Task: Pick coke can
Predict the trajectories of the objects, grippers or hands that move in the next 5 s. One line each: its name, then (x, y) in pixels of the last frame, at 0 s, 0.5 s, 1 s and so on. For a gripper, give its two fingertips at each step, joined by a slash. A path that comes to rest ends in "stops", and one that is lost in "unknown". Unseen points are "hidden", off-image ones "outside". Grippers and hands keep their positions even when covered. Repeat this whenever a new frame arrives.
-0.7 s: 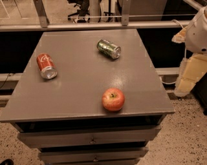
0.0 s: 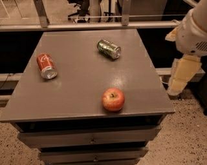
robot gripper: (172, 93)/(166, 39) (135, 88)/(136, 36) (111, 84)/(115, 34) (91, 79)/(98, 31) (64, 68)/(78, 27) (44, 67)/(72, 32) (29, 68)/(66, 39) (25, 72)/(63, 45) (21, 75)/(60, 50) (23, 78)/(56, 57) (37, 73)/(50, 62)

